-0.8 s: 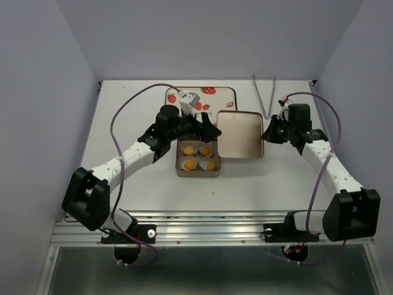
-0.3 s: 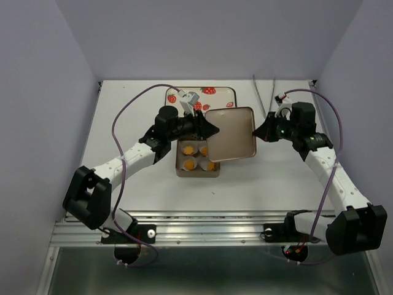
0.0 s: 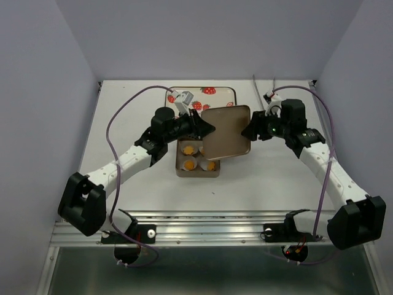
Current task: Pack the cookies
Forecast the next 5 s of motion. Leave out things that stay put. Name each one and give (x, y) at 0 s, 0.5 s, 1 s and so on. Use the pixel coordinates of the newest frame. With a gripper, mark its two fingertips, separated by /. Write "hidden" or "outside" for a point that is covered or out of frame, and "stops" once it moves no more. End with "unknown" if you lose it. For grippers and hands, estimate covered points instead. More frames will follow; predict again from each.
brown square tin lid: (226, 133) (208, 112) (204, 119) (202, 117) (198, 115) (233, 109) (217, 136) (221, 145) (221, 153) stops
robot's left gripper: (213, 126)/(214, 127) (193, 109)/(195, 108) (192, 118)/(194, 116) (190, 117)/(192, 114) (184, 122)/(194, 109) (156, 121)/(170, 114) (169, 131)/(183, 125) (172, 135)/(186, 129) (174, 137)/(187, 131) stops
robot's right gripper: (241, 132)/(251, 130) (220, 135)/(233, 115) (209, 148)/(210, 124) (205, 135)/(206, 129) (209, 123)/(211, 121) (231, 108)/(233, 107) (225, 129)/(226, 130) (232, 138)/(232, 139) (232, 147)/(232, 148) stops

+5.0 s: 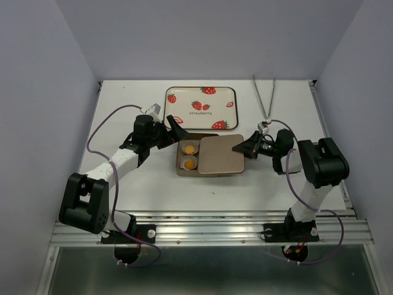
brown square tin lid: (221, 154) (218, 149) (213, 151) (208, 153) (204, 151) (203, 149) (201, 149) stops
robot's left gripper: (174, 139)/(188, 133) (174, 140)/(188, 134) (175, 142)/(189, 136) (177, 143)/(191, 138) (177, 143)/(190, 138) (177, 145)/(190, 140) (177, 145)/(189, 140) (177, 145)/(189, 140) (176, 146)/(188, 141) (170, 149)/(181, 145) (171, 148)/(181, 144)
robot's right gripper: (232, 149)/(232, 150) (230, 147)/(231, 149) (226, 149)/(228, 151) (219, 151)/(222, 153) (216, 148)/(220, 152) (213, 144)/(219, 148) (207, 144)/(219, 148) (202, 148)/(219, 150) (202, 146)/(219, 146) (206, 139)/(224, 138) (208, 144)/(214, 143)

